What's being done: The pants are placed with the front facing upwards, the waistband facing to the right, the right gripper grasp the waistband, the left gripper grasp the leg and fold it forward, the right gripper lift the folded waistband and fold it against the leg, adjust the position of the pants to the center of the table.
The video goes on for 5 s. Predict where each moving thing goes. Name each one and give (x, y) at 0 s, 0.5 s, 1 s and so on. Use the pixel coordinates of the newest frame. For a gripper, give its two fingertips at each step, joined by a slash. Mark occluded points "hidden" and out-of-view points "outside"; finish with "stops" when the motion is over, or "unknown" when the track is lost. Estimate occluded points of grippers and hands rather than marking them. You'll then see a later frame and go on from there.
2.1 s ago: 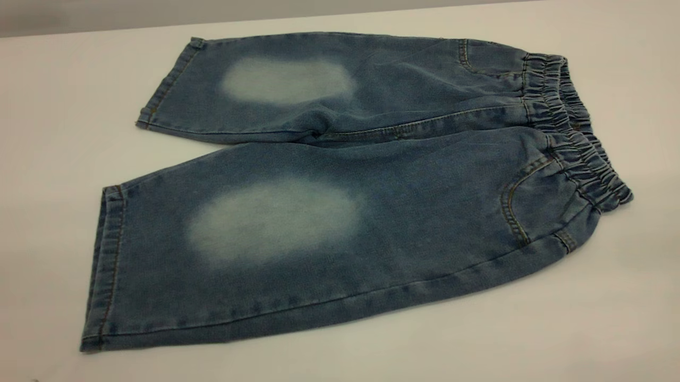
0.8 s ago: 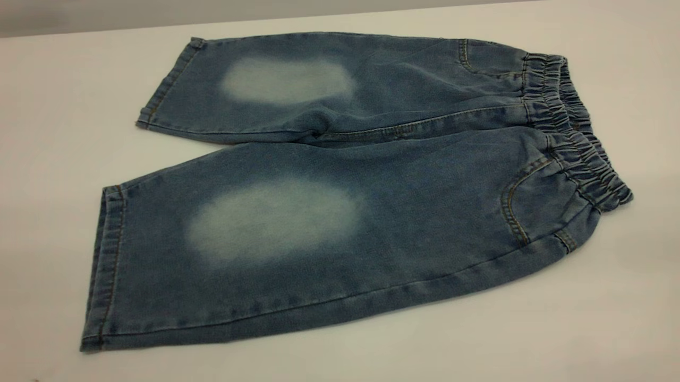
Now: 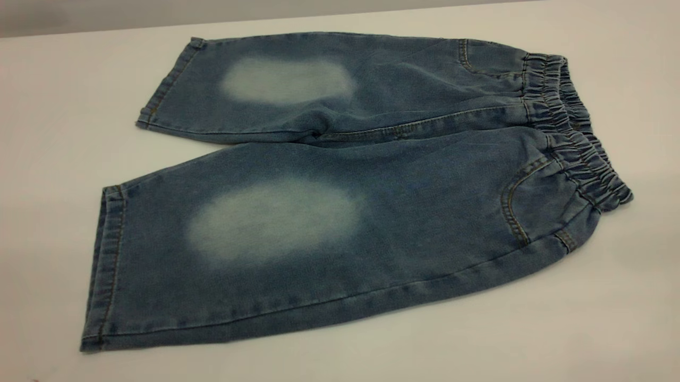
robot's left gripper: outside outside outside outside outside/(24, 46) (81, 78)/(105, 88) (84, 79)/(108, 89) (96, 81)/(119, 92) (103, 77)/(127, 89) stops
robot's right gripper: outside outside outside outside outside (656, 156)/outside (602, 183)/(645, 195) (636, 146)/(672, 169) (654, 163)/outside (634, 194)/(661, 224) (619, 185)/(642, 216)

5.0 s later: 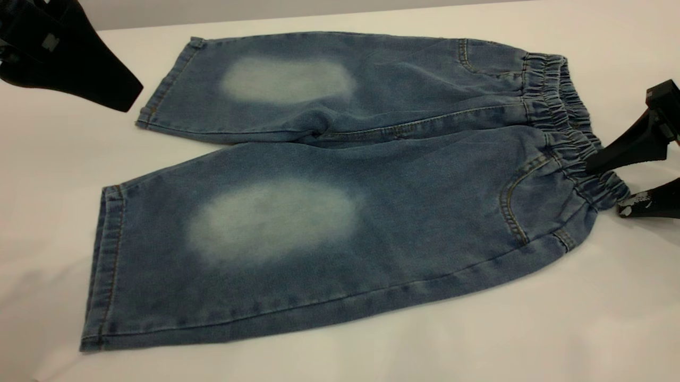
robot's left gripper: (103, 77)/(127, 89) (103, 78)/(126, 90) (103, 80)/(126, 92) (103, 80)/(126, 92) (103, 80)/(126, 92) (103, 82)/(126, 94) (103, 86)/(125, 98) (102, 90)/(124, 102) (102, 92)/(124, 104) stops
robot's right gripper: (619, 185)/(642, 216) (626, 207)/(651, 238) (635, 209)/(661, 238) (642, 201)/(668, 229) (637, 210)/(663, 238) (631, 212)/(657, 241) (588, 208)/(605, 241) (592, 182)/(606, 210) (596, 189)/(612, 215) (624, 194)/(643, 214) (631, 205)/(643, 216)

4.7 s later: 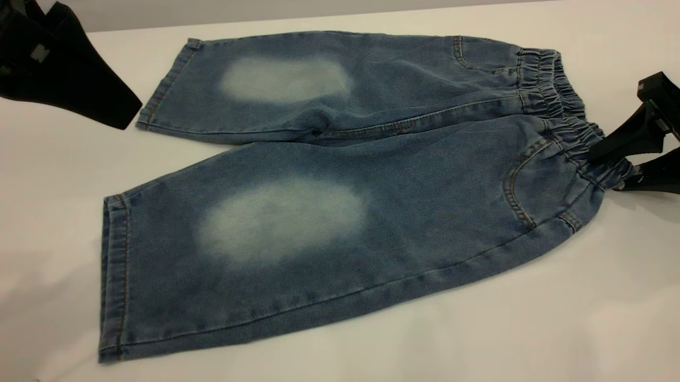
blue denim pants: (348, 178) (348, 179) (322, 183) (313, 183) (306, 182) stops
robot's left gripper: (102, 94)/(123, 106) (97, 103)/(117, 116) (78, 173)/(95, 194) (58, 230)/(73, 255) (5, 303)/(16, 340) (26, 301)/(38, 338) (60, 330)/(68, 370) (72, 334)/(80, 371) (76, 334)/(83, 361) (77, 337)/(82, 359) (78, 346)/(79, 352)
robot's right gripper: (624, 195)/(642, 215) (639, 212)/(641, 214) (594, 152)/(595, 154) (589, 121)/(589, 123) (589, 102)/(589, 104) (591, 93)/(591, 95) stops

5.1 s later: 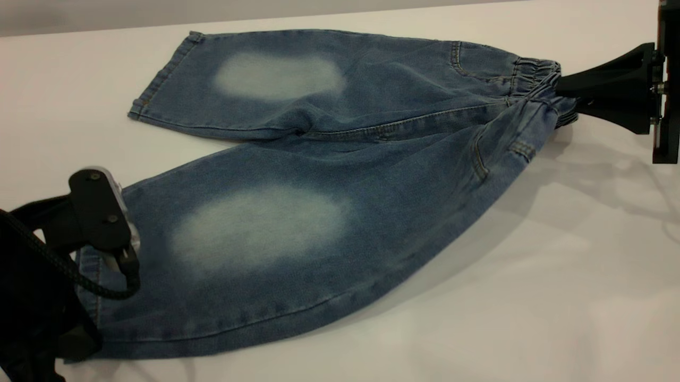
blue denim pants: (306, 181) (316, 181) (334, 172) (352, 163) (351, 144) (340, 118) (332, 94) (358, 84) (385, 74) (390, 75) (392, 79)
robot's left gripper: (78, 343)/(79, 349) (77, 279)/(79, 285) (62, 197)/(65, 203) (63, 192)/(66, 198) (64, 186)/(67, 193) (83, 79)/(86, 85) outside outside outside outside outside/(191, 3)
robot's right gripper: (589, 93)/(589, 96) (586, 126)/(586, 129) (598, 97)/(598, 100) (640, 101)/(641, 104) (655, 36)/(657, 40) (656, 71)/(657, 75) (659, 60)/(660, 64) (679, 52)/outside outside outside (678, 47)/(679, 50)

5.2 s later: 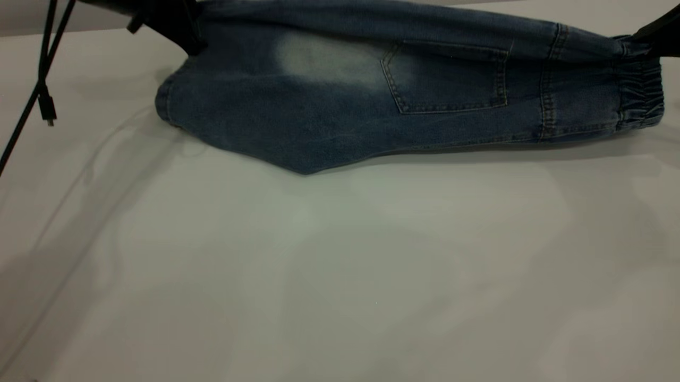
blue denim pants: (393, 81) (390, 85) (376, 89) (377, 93) stops
robot's left gripper: (194, 12)/(197, 16) (195, 19)/(198, 23) (202, 8)/(205, 12) (216, 24)/(219, 27) (207, 19)/(220, 34) (200, 11)/(219, 34) outside/(228, 23) (223, 0)/(241, 23) stops
robot's right gripper: (676, 53)/(677, 56) (671, 46)/outside outside/(654, 41) outside/(649, 35) (633, 37)/(650, 78) (636, 55)/(654, 97) (622, 85)/(638, 126) (618, 72)/(634, 111) (611, 58)/(632, 113) (622, 66)/(643, 118) (614, 86)/(630, 134)

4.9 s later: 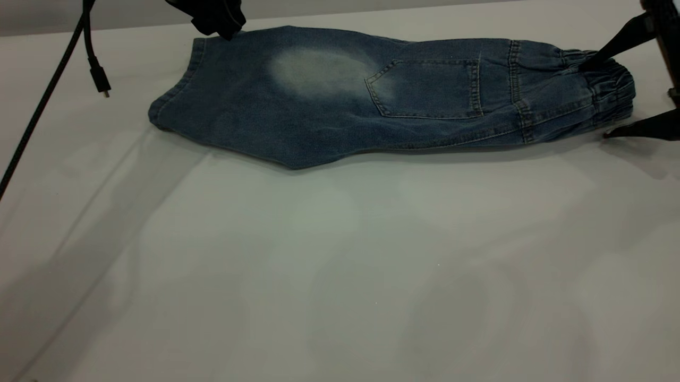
blue denim pants: (376, 94) (376, 94) (375, 94) (375, 93) (376, 88) (402, 95) (401, 103) (394, 110) (393, 111) (388, 108) (379, 105)
robot's left gripper: outside/(242, 21) (223, 0)/(242, 22) (253, 21)/(271, 43) (303, 74)/(320, 95) (308, 107)/(324, 124) (338, 130)/(352, 147) (370, 148)/(382, 167) (390, 141)/(403, 161) (358, 61)/(372, 80) (326, 109)/(340, 126) (343, 124)/(357, 141)
robot's right gripper: (615, 84)/(631, 133) (616, 75)/(626, 115) (622, 94)/(624, 99) (618, 90)/(620, 95) (637, 48)/(639, 53) (639, 4)/(641, 9) outside outside outside outside outside

